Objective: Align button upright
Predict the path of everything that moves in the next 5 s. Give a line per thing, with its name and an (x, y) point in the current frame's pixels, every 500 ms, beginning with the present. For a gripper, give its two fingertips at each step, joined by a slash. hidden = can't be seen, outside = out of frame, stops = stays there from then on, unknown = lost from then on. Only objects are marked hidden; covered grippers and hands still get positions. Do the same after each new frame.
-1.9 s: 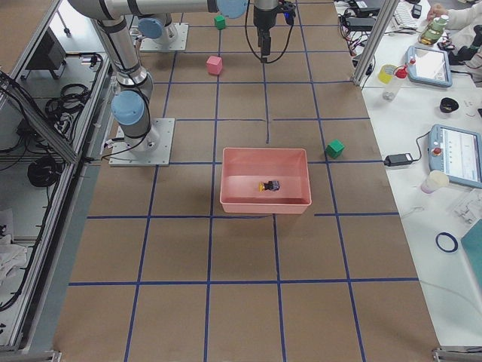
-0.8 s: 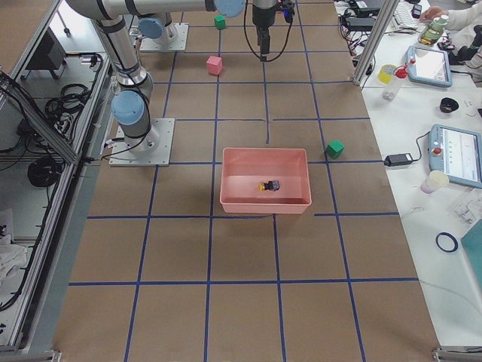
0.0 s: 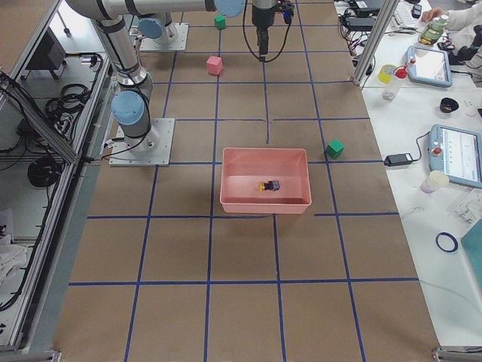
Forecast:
robot's right gripper: (260, 47)/(262, 61) (261, 47)/(262, 61) (260, 47)/(262, 62) (260, 49)/(262, 63) (266, 61)/(266, 76) (272, 98)/(270, 114) (274, 141)/(271, 158) (271, 161)/(267, 178) (271, 174)/(267, 191) (271, 176)/(268, 194) (268, 182)/(266, 193)

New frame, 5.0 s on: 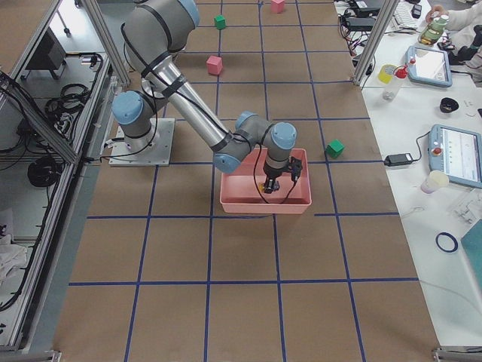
yellow-capped black push button: (270, 186) (275, 174) (281, 162) (286, 139) (291, 107) (292, 88) (291, 78) (289, 70) (287, 72) (285, 74) (283, 76)
robot's right gripper: (269, 181)/(266, 193) (270, 181)/(269, 189) (275, 161)/(275, 169) (284, 144)/(284, 152) (290, 112)/(290, 118) (292, 80)/(293, 85) (290, 70)/(290, 76) (286, 69)/(286, 74) (284, 71)/(284, 76) (282, 74)/(282, 79) (279, 65)/(279, 78)

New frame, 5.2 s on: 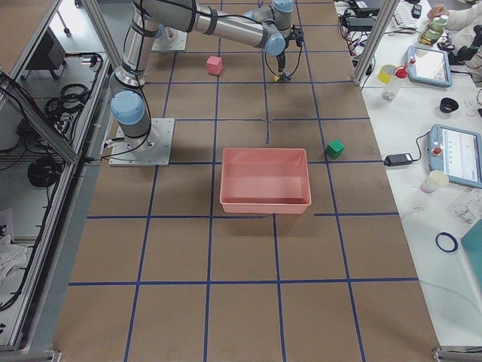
robot's left gripper: outside outside outside outside (261, 7)/(261, 16) (267, 31)/(267, 41) (273, 51)/(272, 61) (276, 65)/(276, 75) (280, 67)/(280, 77) (280, 71)/(281, 80) (282, 75)/(282, 79)
robot's right gripper: (278, 59)/(280, 72) (276, 56)/(280, 69) (272, 56)/(277, 69) (273, 50)/(278, 64) stops

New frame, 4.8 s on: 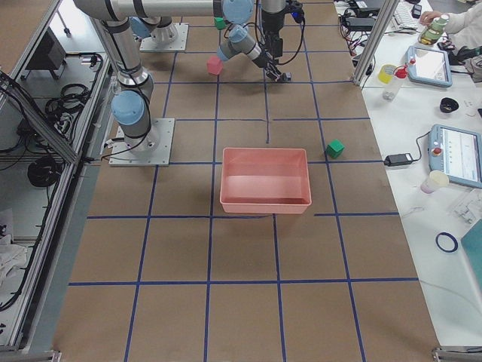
yellow-capped black push button: (283, 77) (284, 74) (284, 71) (276, 68) (270, 68) (264, 69) (261, 70) (264, 71) (266, 73) stops
robot's left gripper: (281, 73)/(282, 80) (282, 74)/(283, 78) (284, 68)/(284, 72) (277, 62)/(277, 67) (262, 64)/(264, 67) (257, 67)/(262, 69) (259, 70)/(265, 72) (263, 71)/(268, 73) (263, 72)/(269, 74) (261, 71)/(271, 75) (260, 63)/(276, 69)

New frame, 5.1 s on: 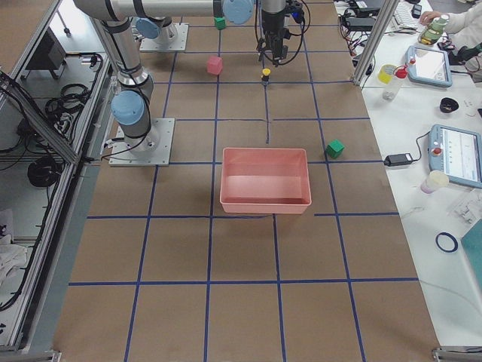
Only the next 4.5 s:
robot's left gripper: (261, 60)/(276, 66) (264, 38)/(273, 45) (266, 11)/(268, 20) outside outside outside outside outside stops
robot's right gripper: (269, 50)/(276, 64) (265, 50)/(271, 65) (252, 50)/(257, 65) stops

